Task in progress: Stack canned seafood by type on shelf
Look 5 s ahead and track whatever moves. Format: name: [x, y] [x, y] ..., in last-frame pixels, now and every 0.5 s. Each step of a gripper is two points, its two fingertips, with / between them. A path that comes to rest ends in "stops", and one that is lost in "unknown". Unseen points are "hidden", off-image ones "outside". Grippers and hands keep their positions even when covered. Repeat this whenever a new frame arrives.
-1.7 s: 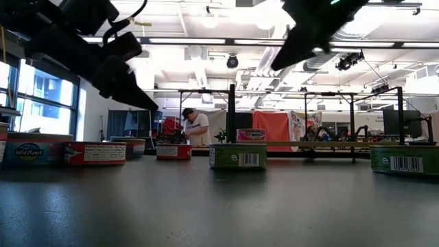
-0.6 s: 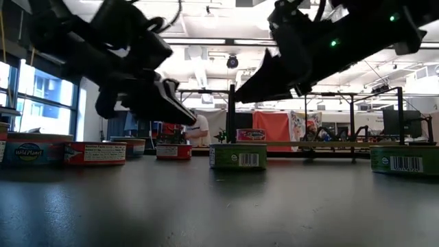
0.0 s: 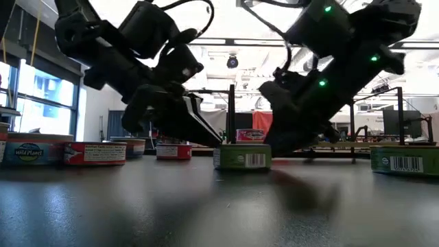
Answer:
green tuna can: [242, 157] [236, 157] [230, 156] [226, 156] [227, 153] [235, 144] [234, 141] [238, 134] [267, 132] [300, 130] [294, 129]
left gripper: [219, 148]/[223, 142] [215, 150]/[219, 142] [210, 152]/[215, 141] [211, 151]/[216, 142] [219, 144]/[223, 138] [236, 126]/[240, 120] [241, 119]/[244, 114] [230, 97]/[233, 92] [224, 97]/[227, 91] [219, 102]/[223, 97] [221, 100]/[224, 95]
right gripper: [268, 156]/[263, 148] [262, 145]/[259, 138] [257, 135]/[254, 129] [254, 128]/[250, 121] [252, 125]/[247, 115] [253, 134]/[244, 112] [253, 143]/[249, 121] [255, 140]/[256, 119] [284, 138]/[279, 119] [318, 136]/[307, 120] [310, 134]/[302, 120]

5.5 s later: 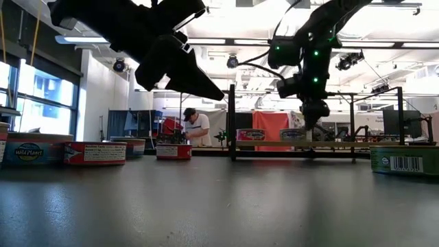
green tuna can: [296, 135] [295, 135] [296, 135] [295, 135] [296, 135] [307, 135] [297, 135] stops
left gripper: [221, 100]/[224, 95] [221, 100]/[224, 95] [222, 99]/[225, 95] [222, 99]/[225, 95] [222, 99]/[225, 95] [222, 99]/[225, 95] [222, 99]/[225, 95] [223, 97]/[227, 92] [227, 92]/[230, 87] [230, 87]/[233, 83] [231, 87]/[235, 82]
right gripper: [310, 131]/[307, 128] [303, 130]/[301, 128] [299, 126]/[297, 125] [303, 121]/[300, 120] [310, 130]/[307, 128] [309, 127]/[306, 125] [299, 130]/[296, 128] [323, 123]/[320, 121] [369, 110]/[365, 107] [415, 97]/[411, 93] outside

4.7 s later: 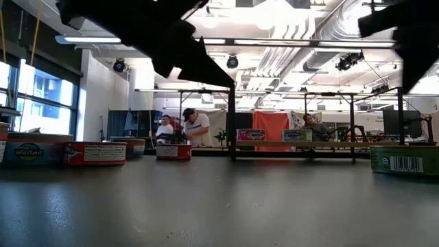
blue tuna can: hidden hidden hidden hidden [407, 156] [280, 155] [266, 155] [270, 155] [264, 144] [263, 139] [276, 131]
left gripper: [231, 88]/[235, 82] [231, 86]/[235, 82] [233, 82]/[236, 76] [232, 80]/[236, 74] [231, 79]/[235, 73] [231, 80]/[235, 75] [234, 105]/[240, 97] [241, 146]/[252, 133] [253, 128]/[260, 119] [259, 118]/[264, 111] [254, 116]/[258, 110]
right gripper: [406, 95]/[403, 92] outside outside outside [368, 104]/[363, 99] [257, 110]/[253, 108] [324, 71]/[319, 67] [327, 88]/[322, 83] [311, 106]/[298, 91] [299, 129]/[283, 104] [301, 137]/[288, 105]

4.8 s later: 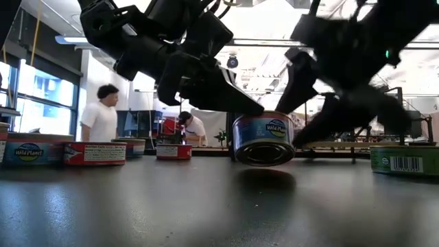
blue tuna can: [264, 139] [293, 119] [320, 105] [337, 113] [342, 127] [342, 130] [342, 133] stops
left gripper: [260, 115]/[265, 109] [244, 117]/[248, 112] [232, 120]/[235, 116] [231, 127]/[235, 122] stops
right gripper: [294, 145]/[277, 113] [313, 126]/[304, 93] [330, 113]/[328, 80] [342, 125]/[339, 99] [344, 136]/[341, 115] [342, 132]/[338, 119] [339, 128]/[336, 124] [328, 124]/[325, 123] [301, 127]/[298, 126] [305, 123]/[302, 122] [318, 117]/[316, 115]

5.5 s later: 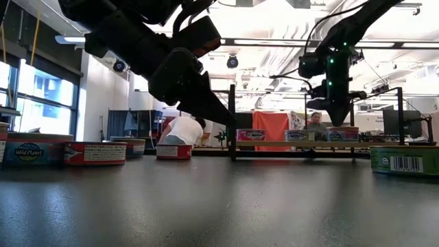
red salmon can: [174, 152] [174, 152] [174, 152] [174, 152] [174, 152] [180, 153] [193, 155] [193, 155] [195, 155] [202, 156] [207, 156]
left gripper: [234, 126]/[237, 121] [234, 125]/[237, 120] [231, 123]/[234, 118] [207, 115]/[211, 111] [183, 117]/[187, 115] [184, 142]/[188, 139] [193, 137]/[197, 133] [178, 147]/[182, 143] [165, 154]/[170, 150] [161, 155]/[165, 151] [167, 156]/[171, 153]
right gripper: [339, 128]/[335, 126] [340, 128]/[337, 127] [308, 115]/[305, 112] [292, 109]/[289, 106] [278, 106]/[276, 101] [259, 102]/[256, 97] [247, 107]/[244, 103] [233, 134]/[230, 129] [225, 155]/[222, 150] [241, 158]/[238, 153] [247, 164]/[243, 159]

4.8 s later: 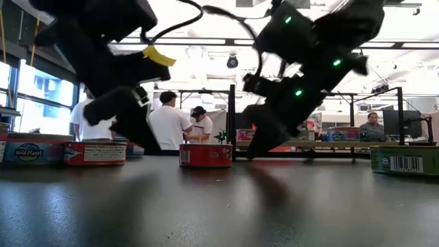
red salmon can: [206, 156] [208, 156] [214, 154] [234, 145] [253, 136] [264, 128] [261, 126] [257, 132] stops
left gripper: [158, 155]/[162, 152] [177, 158]/[182, 153] [180, 157]/[184, 152] [179, 157]/[183, 153] [178, 158]/[182, 154] [178, 158]/[183, 154] [180, 157]/[184, 153] [181, 157]/[185, 152] [182, 156]/[186, 152] [183, 154]/[187, 150] [191, 147]/[194, 142]
right gripper: [251, 160]/[247, 156] [245, 162]/[240, 157] [254, 138]/[249, 132] [262, 132]/[257, 127] [270, 127]/[265, 121] [271, 120]/[267, 116] [264, 117]/[260, 114] [259, 122]/[256, 119] [311, 114]/[307, 111] [400, 97]/[396, 94] outside

